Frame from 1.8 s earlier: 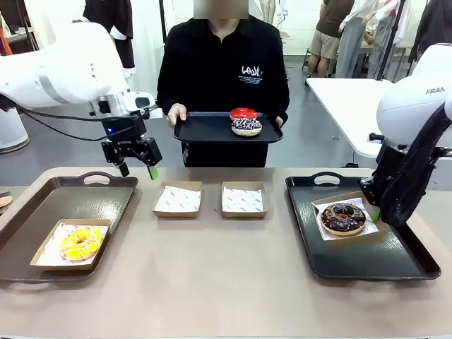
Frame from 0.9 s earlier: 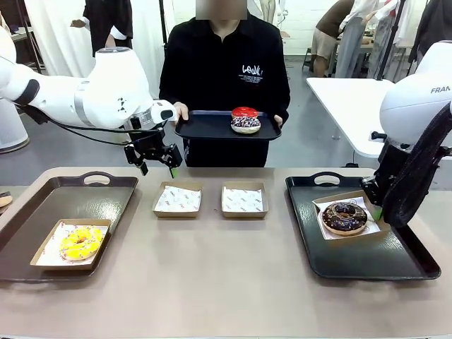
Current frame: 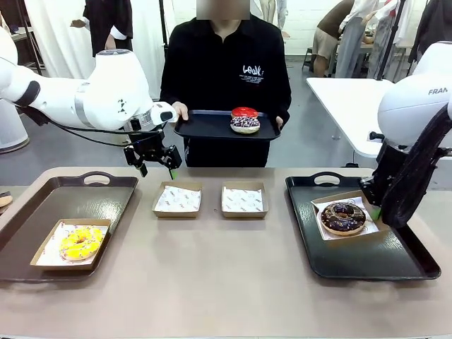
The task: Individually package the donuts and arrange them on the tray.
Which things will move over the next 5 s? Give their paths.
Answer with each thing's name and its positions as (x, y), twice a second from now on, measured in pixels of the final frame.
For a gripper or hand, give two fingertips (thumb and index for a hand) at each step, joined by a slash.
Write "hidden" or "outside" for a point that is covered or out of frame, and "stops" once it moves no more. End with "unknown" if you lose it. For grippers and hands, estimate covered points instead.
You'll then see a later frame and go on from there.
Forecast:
chocolate donut with small sprinkles: (343, 218) (333, 224) (329, 231) (332, 235) (332, 235) (333, 237) (335, 238) (336, 240) (338, 244) stops
cardboard box with paper liner: (349, 218) (339, 224) (335, 230) (338, 234) (338, 235) (339, 236) (340, 237) (341, 239) (342, 242) stops
cardboard box with paper liner: (178, 199) (178, 199) (178, 199) (178, 199) (178, 199) (178, 199) (178, 199) (179, 199) (182, 201) (182, 201) (182, 186)
robot's left gripper: (174, 178)/(147, 175) (173, 184)/(145, 183) (173, 189)/(146, 189) (174, 189)/(147, 189) (176, 191)/(149, 191) (176, 195)/(148, 195) (174, 197)/(154, 197) (168, 201)/(161, 201) (167, 200)/(162, 200) (164, 200)/(164, 200) (162, 185)/(162, 185)
robot's right gripper: (376, 218)/(375, 217) (360, 223)/(360, 223) (359, 229)/(359, 229) (362, 232)/(362, 232) (362, 233)/(361, 233) (362, 233)/(362, 233) (364, 233)/(364, 233) (383, 231)/(348, 229) (381, 232)/(349, 230) (383, 231)/(347, 228) (395, 215)/(367, 203)

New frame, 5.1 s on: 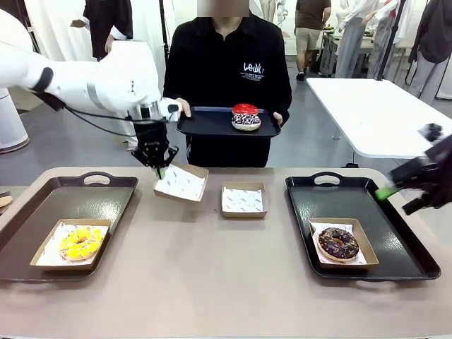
cardboard box with paper liner: (182, 182) (184, 171) (186, 161) (188, 150) (188, 150) (188, 152) (188, 152) (188, 151) (188, 151) (188, 151) (183, 150)
red glazed donut: (245, 111) (244, 112) (244, 114) (243, 115) (229, 107) (199, 144) (192, 154) (193, 153) (193, 153) (193, 153) (188, 152)
dark donut with white and pink sprinkles: (246, 121) (245, 123) (244, 125) (243, 127) (245, 127) (248, 126) (246, 126) (244, 126) (237, 126) (233, 127) (239, 127)
small black tray without handles: (229, 122) (228, 124) (227, 125) (226, 127) (228, 127) (231, 127) (229, 127) (225, 127) (220, 126) (216, 127) (222, 127)
hand on the left: (189, 116)/(177, 122) (205, 117)/(202, 121) (221, 117)/(226, 120) (237, 118)/(250, 119) (217, 115)/(228, 110) (182, 147)/(188, 151) (176, 140)/(176, 147) (179, 121)/(172, 128) (174, 117)/(165, 124) stops
hand on the right: (274, 114)/(278, 124) (274, 115)/(278, 125) (273, 117)/(277, 127) (273, 118)/(276, 129) (274, 118)/(278, 128) (276, 117)/(281, 127) (274, 118)/(279, 127) (271, 119)/(275, 128) (264, 117)/(268, 125) (260, 117)/(265, 126) (266, 117)/(271, 126)
robot's left gripper: (162, 177)/(162, 177) (167, 147)/(166, 147) (168, 145)/(167, 145) stops
robot's right gripper: (406, 211)/(383, 196) outside outside outside outside outside outside outside outside outside outside

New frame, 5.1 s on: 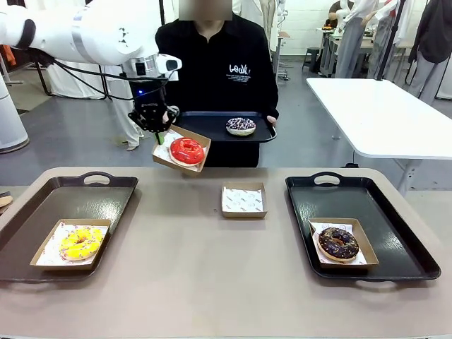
cardboard box with paper liner: (182, 150) (131, 153) (104, 163) (91, 169) (86, 171) (83, 172) (81, 174) (85, 177) (89, 180) (93, 184) (97, 189)
red glazed donut: (186, 152) (137, 155) (111, 166) (99, 172) (94, 174) (90, 175) (88, 176) (92, 179) (96, 183) (99, 186) (102, 192)
robot's left gripper: (159, 143)/(158, 143) (106, 148)/(105, 148) (80, 159)/(80, 159) (66, 168)/(66, 168) (66, 168)/(65, 168) (66, 168)/(65, 168) (58, 168)/(58, 168) (70, 174)/(70, 174) (71, 175)/(71, 175) (71, 175)/(71, 175) (76, 183)/(75, 183)
robot's right gripper: outside (375, 127)/(368, 95) (329, 155)/(304, 136) (317, 179)/(287, 168) (317, 179)/(287, 168) (317, 179)/(287, 168) (297, 185)/(266, 182) (286, 195)/(257, 193) (278, 195)/(249, 192) (278, 196)/(250, 192) (277, 200)/(248, 197)

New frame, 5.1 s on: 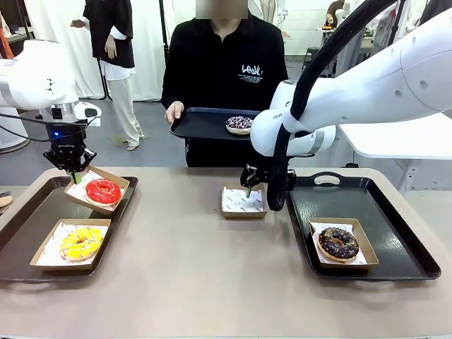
cardboard box with paper liner: (244, 200) (244, 200) (244, 200) (244, 200) (243, 200) (239, 200) (238, 185) (237, 171) (235, 160) (234, 153) (233, 147)
hand on the left: (177, 117)/(171, 123) (177, 117)/(171, 123) (177, 117)/(171, 123) (177, 117)/(171, 123) (177, 117)/(171, 123) (177, 117)/(171, 123) (177, 117)/(171, 123) (177, 118)/(171, 123) (183, 117)/(180, 121) (201, 115)/(204, 115) (218, 114)/(227, 109)
robot's left gripper: (77, 183)/(76, 183) (83, 185)/(82, 185) (84, 186)/(84, 186) (87, 184)/(86, 184) (96, 185)/(75, 183) (99, 183)/(72, 181) (99, 181)/(69, 179) (66, 160)/(39, 173) outside outside outside
robot's right gripper: (276, 200)/(248, 196) (276, 199)/(248, 195) (275, 199)/(247, 196) (275, 199)/(247, 196) (264, 201)/(255, 200) (261, 202)/(257, 201) (259, 201)/(258, 201) (257, 184)/(257, 183) (259, 151)/(259, 150) (257, 143)/(257, 143) (257, 145)/(257, 145)

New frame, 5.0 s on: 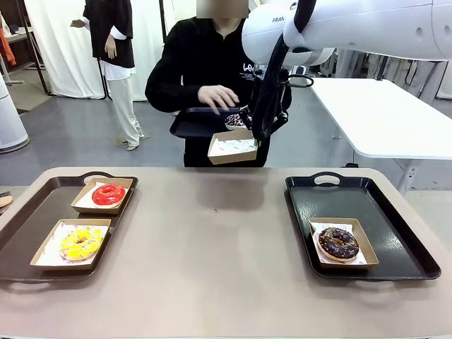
cardboard box with paper liner: (233, 147) (233, 147) (233, 147) (233, 148) (236, 149) (252, 147) (281, 148) (310, 149) (339, 150) (324, 173) (321, 185)
dark donut with white and pink sprinkles: (239, 122) (238, 120) (232, 136) (232, 143) (236, 146) (247, 145) (275, 147) (303, 149) (331, 150) (316, 175) (315, 186)
small black tray without handles: (223, 123) (224, 123) (227, 125) (231, 126) (232, 127) (224, 130) (237, 126) (249, 122) (262, 119) (303, 109) (333, 111)
hand on the left: (218, 114)/(227, 109) (229, 125)/(240, 122) (218, 144)/(229, 144) (206, 136)/(218, 132) (194, 123)/(203, 116) (177, 125)/(170, 129) (191, 124)/(187, 130) (206, 123)/(204, 131) (220, 122)/(220, 132) (280, 116)/(282, 122) (319, 123)/(321, 127)
hand on the right: outside outside outside outside (285, 123)/(284, 130) outside outside outside (290, 102)/(292, 107) (309, 94)/(316, 96) (321, 96)/(328, 98)
robot's right gripper: (257, 145)/(257, 145) (257, 144)/(257, 144) (257, 144)/(257, 144) (257, 144)/(257, 144) (257, 144)/(257, 144) (275, 140)/(275, 140) (350, 130)/(350, 130) (367, 146)/(366, 146) (362, 148)/(362, 148) (346, 170)/(346, 170) (342, 182)/(342, 182)

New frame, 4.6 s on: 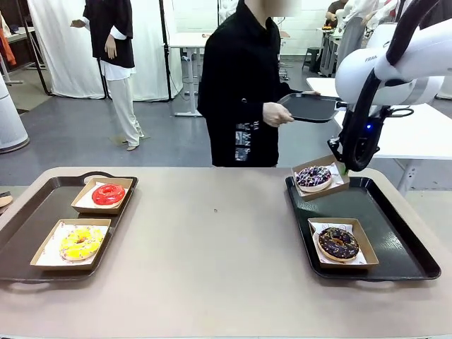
cardboard box with paper liner: (321, 177) (322, 187) (323, 194) (325, 197) stops
dark donut with white and pink sprinkles: (314, 179) (315, 188) (317, 195) (320, 198) stops
small black tray without handles: (310, 107) (338, 112) (363, 118) (379, 124) (387, 128) stops
hand on the left: (290, 115)/(292, 121) (326, 124)/(328, 129) (360, 133)/(362, 138) (387, 141)/(390, 146) (400, 144)/(403, 149) (398, 144)/(401, 149) stops
hand on the right: (312, 93)/(319, 94) (323, 96)/(330, 99) (329, 99)/(336, 102) outside outside outside (355, 112)/(362, 111) stops
robot's right gripper: (344, 173)/(343, 173) (342, 185)/(342, 185) (345, 192)/(344, 192) (360, 192)/(335, 189) (365, 184)/(335, 180) (370, 182)/(338, 179) (371, 182)/(338, 178) (371, 182)/(338, 178) (369, 181)/(337, 177) (381, 144)/(363, 117) (420, 156)/(431, 119)

